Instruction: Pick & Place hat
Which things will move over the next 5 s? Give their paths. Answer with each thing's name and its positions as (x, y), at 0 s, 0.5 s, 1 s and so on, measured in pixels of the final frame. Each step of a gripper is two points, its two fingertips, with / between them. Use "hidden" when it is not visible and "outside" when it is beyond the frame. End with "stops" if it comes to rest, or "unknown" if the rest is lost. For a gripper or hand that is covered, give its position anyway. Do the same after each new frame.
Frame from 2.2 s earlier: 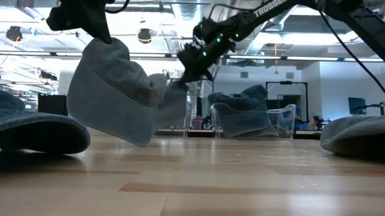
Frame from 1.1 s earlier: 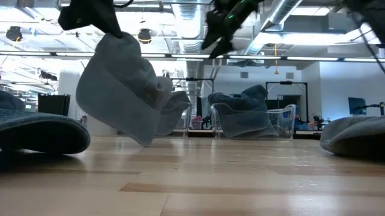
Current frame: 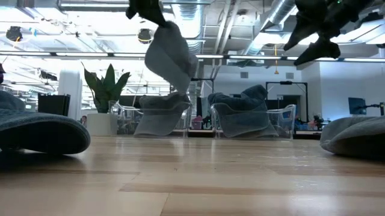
gray baseball cap: (171, 56) (163, 88) (161, 104) (159, 108) (158, 111) stops
robot's left gripper: (166, 27)/(166, 27) (158, 68)/(158, 68) (151, 77)/(151, 77) (137, 95)/(139, 96) (136, 78)/(143, 80) (144, 62)/(149, 60) (134, 54)/(134, 54) (40, 26)/(40, 26) outside outside outside
robot's right gripper: (284, 51)/(293, 65) (267, 48)/(278, 61) (254, 58)/(265, 70) (250, 55)/(262, 68) (250, 55)/(262, 68) (250, 57)/(262, 70) (244, 37)/(249, 55) (214, 26)/(220, 48) (150, 4)/(163, 37) (179, 10)/(190, 40) outside/(207, 29)

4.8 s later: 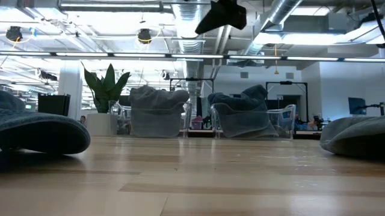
blue denim cap: (36, 125) (36, 123) (54, 110) (128, 81) (209, 74) (265, 17) (266, 12) (267, 9) (273, 8) (287, 19) (297, 33)
robot's left gripper: outside outside outside (105, 43)/(105, 43) (179, 57)/(179, 57) (233, 16)/(233, 16) (234, 12)/(234, 12) (238, 4)/(238, 4) (238, 5)/(238, 5) (235, 5)/(240, 5) (239, 8)/outside
robot's right gripper: (189, 4)/(199, 34) outside/(226, 21) (300, 1)/(301, 27) (299, 52)/(302, 66) (307, 57)/(309, 72) (315, 35)/(315, 57) (317, 28)/(316, 52) (297, 12)/(294, 38) outside/(286, 17) (291, 9)/(290, 11) (301, 18)/(301, 19)

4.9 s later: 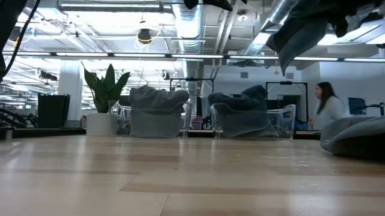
blue denim cap: (298, 32) (294, 34) (262, 47) (240, 74) (240, 93) (239, 97) stops
robot's left gripper: (232, 7)/(245, 0) (258, 37)/(264, 30) (198, 39)/(200, 36) (170, 48)/(172, 45) (168, 54)/(170, 52) (170, 51)/(171, 48) (171, 50)/(173, 46) (170, 56)/(174, 51) (181, 58)/(189, 46) (248, 79)/(267, 62) (244, 60)/(267, 45)
robot's right gripper: (299, 19)/(300, 20) (300, 19)/(300, 20) (256, 30)/(256, 30) (236, 58)/(236, 58) (240, 90)/(240, 91) (250, 106)/(251, 108) (255, 81)/(259, 86) (278, 63)/(285, 71) (309, 61)/(313, 71) (326, 51)/(325, 64) (372, 69)/(359, 87)

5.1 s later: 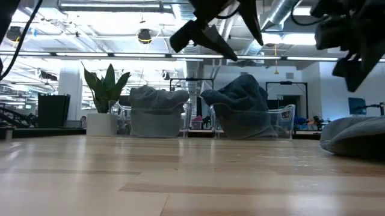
gray baseball cap: (356, 137) (356, 137) (354, 108) (323, 73) (233, 41) (166, 53) (149, 74) (153, 85) (152, 95) stops
robot's left gripper: (237, 57)/(260, 43) (236, 42)/(262, 21) (249, 40)/(276, 14) (245, 48)/(256, 37) (173, 42)/(173, 42) (130, 31)/(130, 31) (121, 31)/(121, 31) stops
robot's right gripper: (366, 72)/(352, 91) (373, 128)/(351, 137) (366, 133)/(364, 134) (314, 75)/(314, 76) (232, 37)/(233, 37) (179, 44)/(179, 44) (168, 65)/(169, 66) (177, 67)/(178, 68) (174, 83)/(175, 83) (169, 85)/(178, 90) (174, 44)/(186, 54)

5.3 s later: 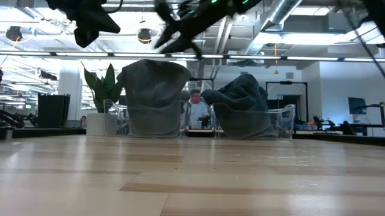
robot's left gripper: (120, 30)/(120, 30) (120, 30)/(120, 30) (120, 32)/(120, 32) (124, 24)/(124, 24) (108, 37)/(108, 37) (94, 40)/(94, 40) (91, 58)/(91, 58) (96, 49)/(96, 49) stops
robot's right gripper: (157, 47)/(161, 52) (156, 91)/(156, 91) (166, 52)/(166, 52) (189, 45)/(189, 45) (206, 39)/(206, 39) (206, 40)/(206, 40) (206, 41)/(206, 41) (206, 40)/(206, 40) (206, 40)/(206, 40) (212, 35)/(212, 35) (260, 42)/(260, 42)

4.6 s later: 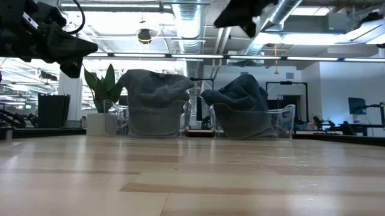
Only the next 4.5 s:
robot's right gripper: (215, 29)/(215, 29) (269, 49)/(269, 49) (292, 58)/(292, 58) (307, 56)/(307, 56) stops

